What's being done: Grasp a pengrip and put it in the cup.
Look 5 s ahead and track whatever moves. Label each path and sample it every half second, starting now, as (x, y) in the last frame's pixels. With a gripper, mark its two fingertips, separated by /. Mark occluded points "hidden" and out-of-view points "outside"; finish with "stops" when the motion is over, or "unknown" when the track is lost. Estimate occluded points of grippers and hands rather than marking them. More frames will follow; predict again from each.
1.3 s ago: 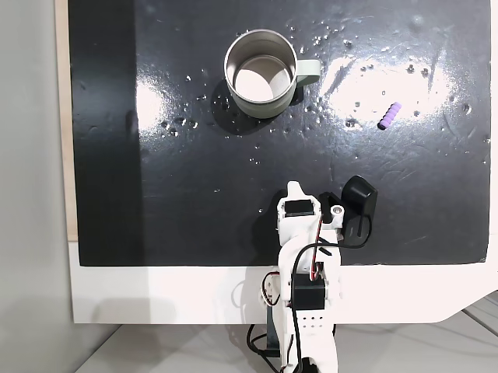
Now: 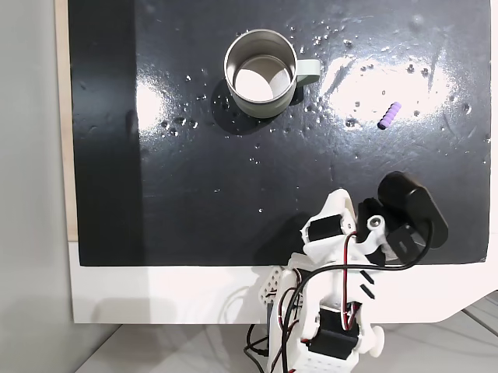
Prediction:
gripper: (348, 193)/(348, 192) (372, 185)/(371, 183) (413, 156)/(403, 140) (406, 139)/(393, 125) (413, 127)/(397, 111) (400, 123)/(384, 109) (397, 122)/(394, 120) (398, 109)/(398, 109) (347, 79)/(347, 78) (299, 53)/(299, 52) (274, 50)/(274, 49)

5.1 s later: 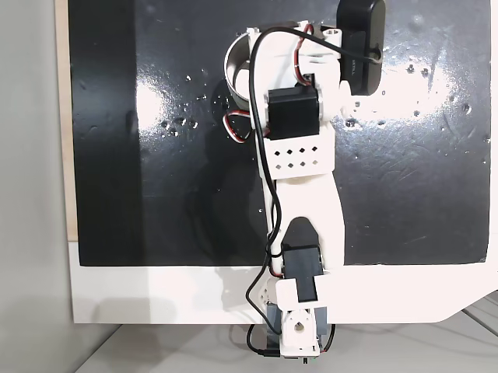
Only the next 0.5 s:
gripper: (271, 50)/(271, 47) (272, 62)/(270, 35)

